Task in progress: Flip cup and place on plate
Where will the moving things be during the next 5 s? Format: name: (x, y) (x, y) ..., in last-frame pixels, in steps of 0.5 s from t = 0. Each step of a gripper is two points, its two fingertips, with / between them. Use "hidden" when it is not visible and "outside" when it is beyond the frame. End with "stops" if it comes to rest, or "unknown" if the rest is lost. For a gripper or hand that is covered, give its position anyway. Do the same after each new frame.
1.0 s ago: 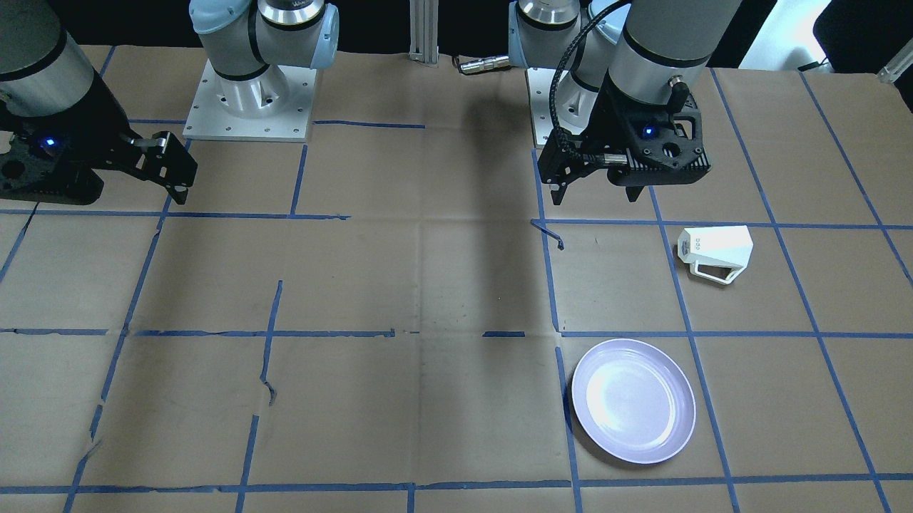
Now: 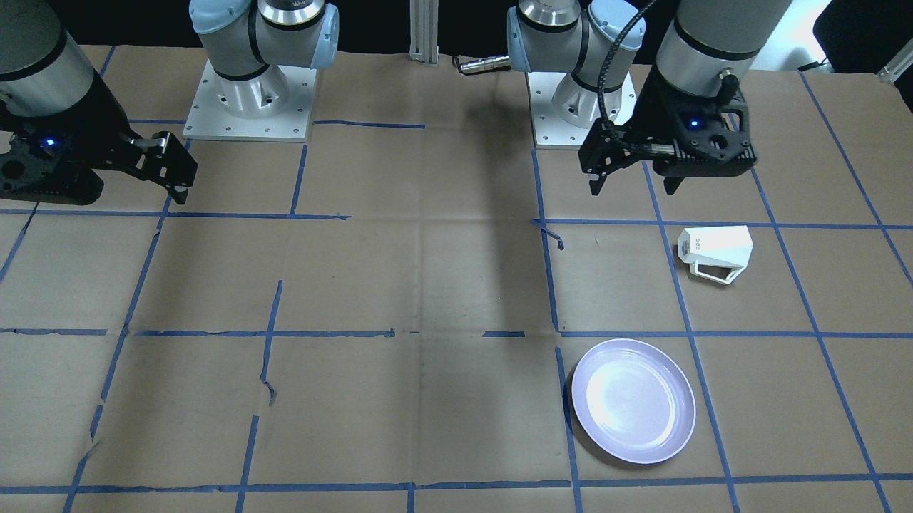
white faceted cup with handle: (715, 251) (715, 251) (715, 251) (715, 251) (715, 251) (715, 251) (715, 251) (715, 251) (715, 251) (719, 250) (740, 237)
robot's left gripper: (662, 191)/(594, 192) (756, 169)/(691, 165) (861, 137)/(800, 128) (883, 139)/(830, 125) (833, 191)/(801, 167) (785, 227)/(773, 200) (751, 241)/(751, 213) (737, 242)/(744, 213) (730, 240)/(737, 215) (730, 232)/(731, 226) (752, 215)/(753, 212)

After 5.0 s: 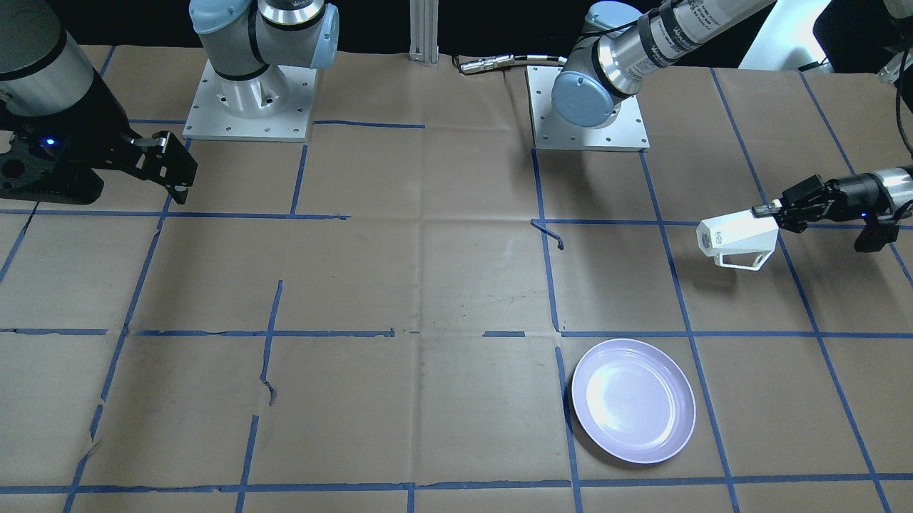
white faceted cup with handle: (739, 238) (760, 208) (769, 196) (744, 236) (707, 291) (673, 342) (656, 370) (648, 385) stops
robot's left gripper: (751, 216)/(752, 213) (788, 174)/(789, 172) (782, 166)/(781, 164) (724, 206)/(720, 205) (658, 251)/(653, 251) (650, 315)/(645, 315) (634, 362)/(630, 362) (627, 373)/(623, 372) (650, 376)/(620, 372) (686, 311)/(621, 305) (650, 210)/(581, 207)

